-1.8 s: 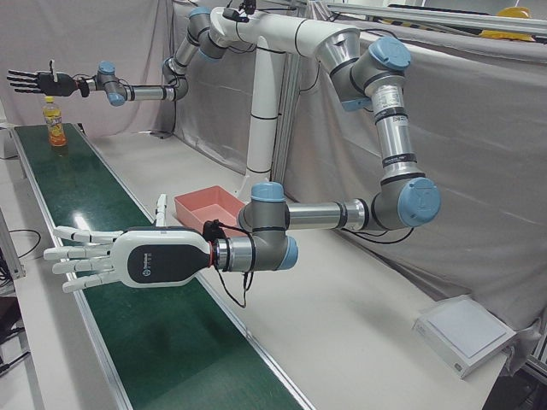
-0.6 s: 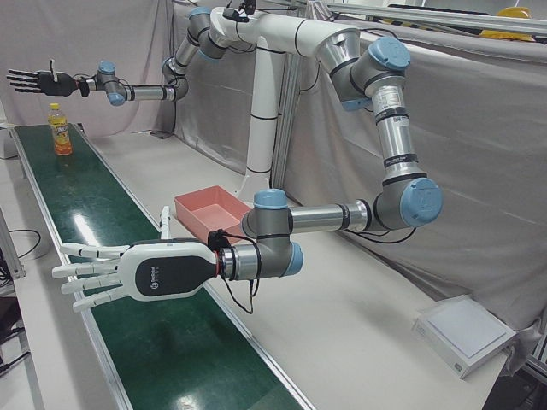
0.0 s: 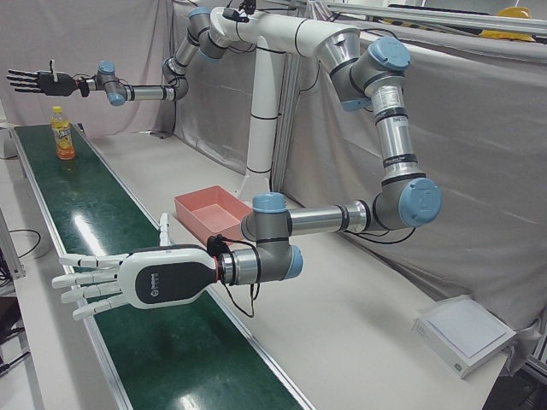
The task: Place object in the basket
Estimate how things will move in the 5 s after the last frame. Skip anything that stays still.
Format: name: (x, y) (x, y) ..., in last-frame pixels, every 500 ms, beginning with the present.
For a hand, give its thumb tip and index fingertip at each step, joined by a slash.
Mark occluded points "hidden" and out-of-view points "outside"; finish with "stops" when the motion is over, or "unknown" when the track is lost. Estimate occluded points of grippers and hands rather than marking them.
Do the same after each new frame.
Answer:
orange drink bottle with yellow cap: (62, 134) (65, 138) (67, 141) (70, 145) (73, 150) (76, 154) (79, 158) (82, 163) (85, 167) (88, 172) (92, 178)

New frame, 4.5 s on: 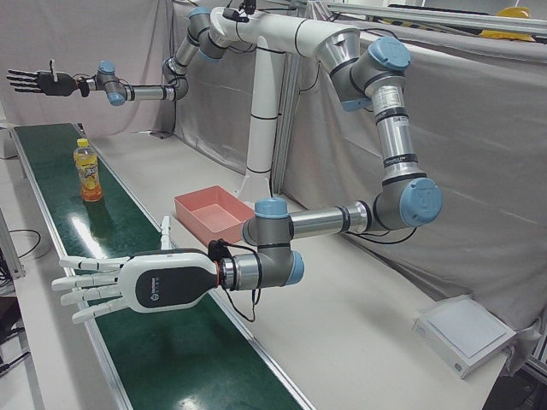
orange drink bottle with yellow cap: (88, 172) (92, 178) (96, 183) (100, 189) (105, 196) (109, 203) (114, 210) (119, 218) (125, 226) (128, 232) (135, 228)
right white robot hand: (167, 218)/(60, 261) (162, 213)/(57, 252) (157, 209)/(55, 243) (153, 205)/(52, 235) (153, 205)/(53, 235) (154, 204)/(55, 234) (154, 204)/(56, 234) (154, 205)/(61, 234) (155, 205)/(65, 233) (152, 200)/(74, 227) (151, 192)/(87, 215)

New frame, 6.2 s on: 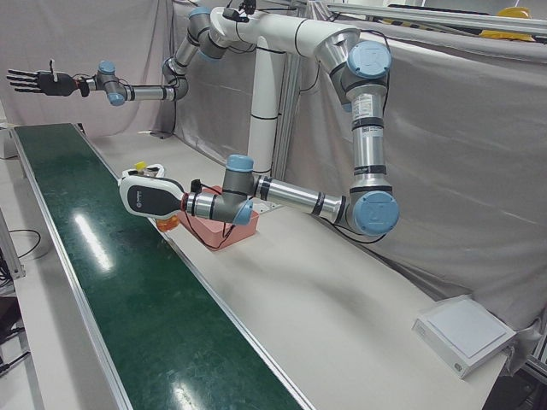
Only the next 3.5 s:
orange drink bottle with yellow cap: (156, 198) (183, 180) (196, 176) (206, 176) (203, 188) (201, 199) (198, 204) (196, 206)
right white robot hand: (148, 168)/(126, 173) (175, 154)/(159, 157) (190, 153)/(176, 155) (201, 154)/(186, 157) (207, 150)/(176, 155) (213, 146)/(165, 153) (214, 144)/(159, 151) (212, 143)/(156, 149)

